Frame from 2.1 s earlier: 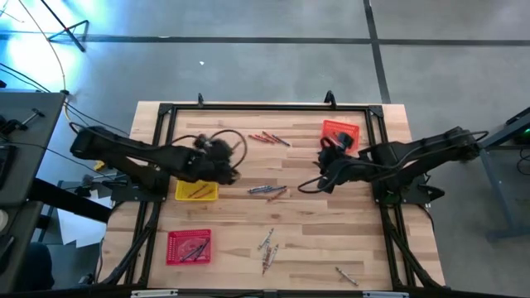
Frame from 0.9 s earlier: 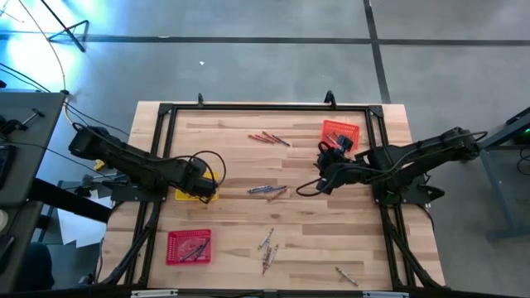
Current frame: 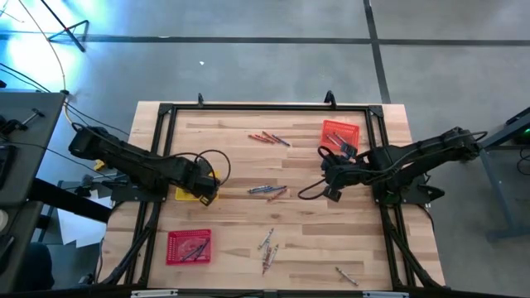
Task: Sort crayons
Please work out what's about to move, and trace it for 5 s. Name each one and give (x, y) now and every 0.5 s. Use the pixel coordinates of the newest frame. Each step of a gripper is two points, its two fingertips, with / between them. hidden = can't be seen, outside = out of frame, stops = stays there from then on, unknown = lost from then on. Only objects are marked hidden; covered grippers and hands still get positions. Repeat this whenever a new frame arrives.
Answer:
gray crayon: (347, 276) (347, 276) (347, 276) (347, 276) hidden hidden hidden hidden (323, 197) (319, 166) (314, 146)
robot's left gripper: (197, 185)/(201, 187) (240, 180)/(242, 184) (263, 186)/(264, 191) (277, 210)/(278, 215) (278, 222)/(278, 228) (277, 223)/(277, 228) (278, 223)/(278, 228) (278, 223)/(278, 228) (278, 206)/(279, 211) (280, 163)/(282, 168) (284, 155)/(286, 160)
robot's right gripper: (323, 175)/(326, 168) (338, 201)/(342, 196) (338, 246)/(341, 242) (345, 277)/(348, 272) (344, 277)/(348, 271) (344, 269)/(347, 265) (346, 266)/(347, 266) (340, 251)/(340, 251) (322, 202)/(322, 202) (316, 162)/(316, 162) (319, 135)/(319, 135)

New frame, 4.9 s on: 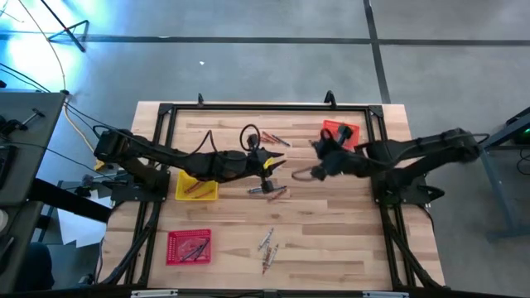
gray crayon: (314, 146) hidden hidden hidden hidden hidden hidden (338, 140) hidden hidden (338, 140)
robot's left gripper: (284, 155)/(286, 160) (281, 149)/(283, 154) (280, 152)/(282, 157) (281, 162)/(282, 167) (281, 162)/(282, 168) (281, 162)/(282, 168) (281, 162)/(282, 168) (270, 149)/(273, 153) (252, 144)/(256, 147) (249, 148)/(253, 152) (247, 152)/(251, 155)
robot's right gripper: (314, 142)/(314, 142) (333, 122)/(333, 122) (340, 128)/(340, 128) (342, 129)/(342, 129) (341, 131)/(341, 130) (340, 131)/(342, 130) (338, 131)/(343, 129) (307, 132)/(310, 129) (291, 145)/(294, 141) (281, 144)/(284, 139) (285, 141)/(287, 138)

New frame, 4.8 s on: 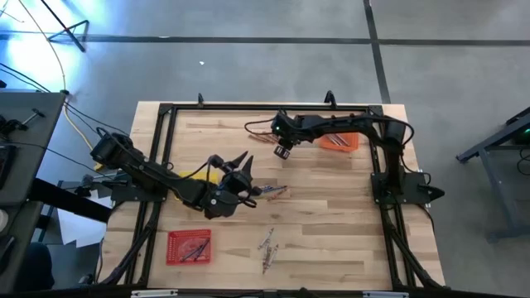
blue crayon: (281, 141) (281, 141) (281, 141) (281, 141) (281, 139) (284, 136) (291, 132) (292, 153) (294, 162) stops
robot's left gripper: (248, 152)/(252, 155) (247, 152)/(251, 155) (247, 152)/(251, 155) (247, 152)/(251, 155) (247, 152)/(251, 155) (244, 157)/(248, 160) (243, 163)/(247, 167) (251, 172)/(255, 176) (277, 176)/(279, 181) (291, 183)/(291, 188) (278, 175)/(279, 180)
robot's right gripper: (283, 141)/(286, 137) (282, 141)/(285, 138) (285, 145)/(287, 141) (285, 148)/(288, 144) (286, 145)/(286, 144) (291, 139)/(291, 139) (299, 135)/(299, 135) (297, 160)/(297, 160) (298, 170)/(298, 170) stops

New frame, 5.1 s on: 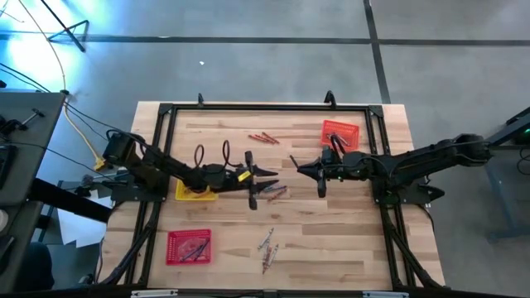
blue crayon: (295, 163) (295, 175) stops
robot's left gripper: (278, 174)/(279, 179) (280, 166)/(280, 171) (290, 175)/(290, 180) (290, 174)/(290, 182) (294, 172)/(294, 183) (295, 171)/(295, 181) (295, 170)/(295, 181) (307, 174)/(307, 184) (307, 174)/(307, 185) (305, 173)/(305, 183) (305, 177)/(305, 178)
robot's right gripper: (298, 169)/(298, 169) (298, 180)/(298, 179) stops

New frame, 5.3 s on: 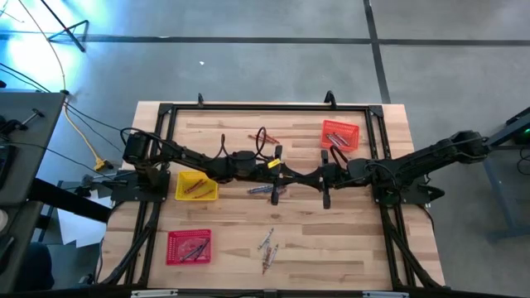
blue crayon: (296, 177) (298, 178) hidden hidden hidden hidden hidden hidden (190, 242) stops
robot's left gripper: (305, 177)/(305, 178) (305, 177)/(305, 177) (279, 163)/(279, 163) (227, 215)/(227, 215) (201, 250)/(201, 250) (191, 239)/(191, 239) (186, 233)/(190, 235) (220, 213)/(224, 217) (242, 175)/(245, 180) (258, 181)/(259, 186) (256, 183)/(257, 187)
robot's right gripper: (298, 180)/(298, 179) (298, 184)/(298, 177) (310, 181)/(310, 174) (312, 184)/(312, 177) (312, 185)/(313, 179) (312, 183)/(313, 177) (312, 182)/(313, 175) (311, 181)/(312, 174) (301, 177)/(303, 171) (301, 179)/(303, 173) (304, 182)/(306, 176)

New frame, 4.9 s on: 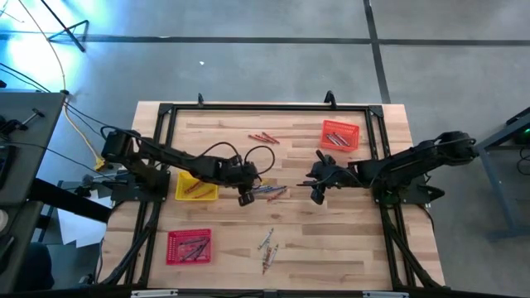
blue crayon: (259, 189) (259, 189) (259, 189) (259, 189) (259, 189) (259, 189) (259, 189) (259, 189) (261, 190) (262, 186) (273, 169)
robot's left gripper: (253, 180)/(254, 185) (257, 188)/(258, 193) (259, 184)/(260, 189) (259, 183)/(260, 187) (256, 183)/(257, 187) (255, 183)/(256, 187) (256, 184)/(257, 188) (254, 186)/(255, 189) (255, 186)/(255, 186) (255, 179)/(255, 179) (268, 172)/(268, 172)
robot's right gripper: (304, 182)/(306, 176) (304, 182)/(306, 176) (304, 182)/(306, 177) (304, 182)/(306, 177) (304, 182)/(306, 177) (304, 182)/(306, 177) (304, 182)/(306, 176) (304, 182)/(306, 177) (304, 182)/(306, 177) (303, 181)/(305, 176) (302, 170)/(306, 165)

